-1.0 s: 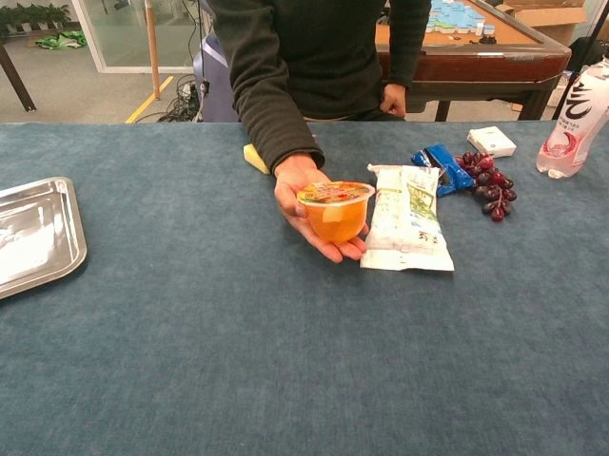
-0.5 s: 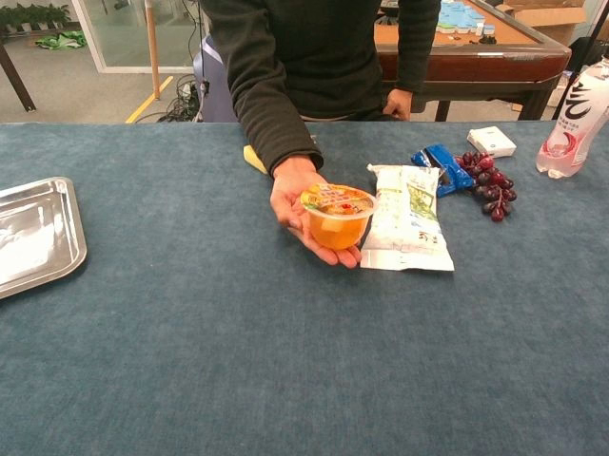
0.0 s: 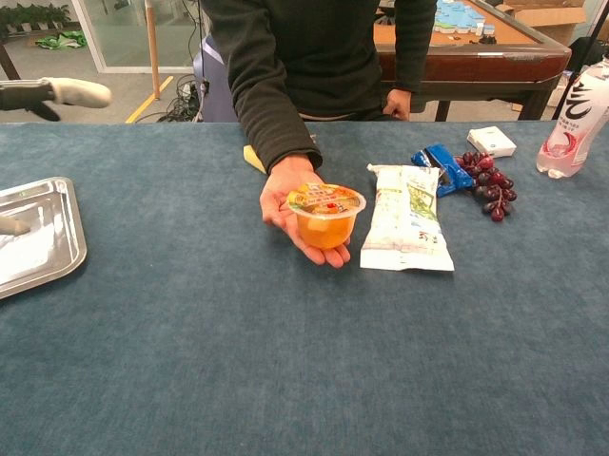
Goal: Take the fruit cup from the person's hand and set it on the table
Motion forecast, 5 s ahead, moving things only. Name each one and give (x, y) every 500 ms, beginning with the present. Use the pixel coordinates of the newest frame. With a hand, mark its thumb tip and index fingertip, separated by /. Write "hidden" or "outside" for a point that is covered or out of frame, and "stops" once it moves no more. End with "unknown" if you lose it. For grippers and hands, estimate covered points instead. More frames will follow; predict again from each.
orange fruit jelly cup: (325, 215) (324, 215) (324, 216) (327, 217) (326, 216) (317, 210) (291, 182) (192, 176) (189, 207) (195, 224) (182, 230)
white five-fingered robot hand: (29, 228)/(109, 98) (182, 225)/(284, 118) (249, 229)/(347, 148) (285, 233)/(376, 169) (296, 246)/(370, 194) (309, 245)/(356, 208) (285, 219)/(328, 181) (187, 208)/(227, 173) (186, 238)/(228, 199) (179, 218)/(240, 144) (87, 178)/(128, 87)
human hand on the left: (282, 224)/(321, 263) (279, 226)/(320, 263) (279, 226)/(320, 264) (280, 227)/(321, 266) (279, 227)/(321, 265) (278, 227)/(318, 264) (276, 225)/(317, 254) (278, 226)/(318, 252) (282, 228)/(322, 250) stops

